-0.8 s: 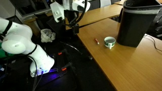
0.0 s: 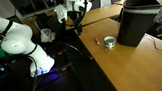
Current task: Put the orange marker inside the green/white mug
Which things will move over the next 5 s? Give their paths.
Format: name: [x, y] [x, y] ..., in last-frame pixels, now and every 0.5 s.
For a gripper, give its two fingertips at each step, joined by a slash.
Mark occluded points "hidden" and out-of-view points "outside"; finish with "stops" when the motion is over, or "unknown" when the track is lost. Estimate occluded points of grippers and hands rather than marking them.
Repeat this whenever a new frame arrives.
orange marker: [97, 41] [97, 41] [97, 41] [97, 41] [97, 41] [97, 41] [97, 41] [97, 41] [98, 40] [100, 36] [107, 33]
gripper: [80, 35]/[76, 28] [86, 37]/[85, 30] [88, 38]/[89, 32] [89, 38]/[91, 32] [89, 38]/[91, 32] [93, 43]/[97, 38] [93, 41]/[98, 37] [95, 42]/[100, 39] [97, 41]/[99, 40] [100, 37]/[101, 37] [107, 33]/[107, 32]

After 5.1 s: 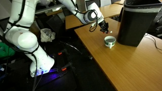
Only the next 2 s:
orange marker: [108, 32] [109, 35] [109, 37] [111, 40] [111, 41]
gripper: [107, 33]/[108, 32] [110, 33]/[111, 32] [110, 37]/[111, 36] [110, 37]/[112, 34] [106, 32]/[110, 28]

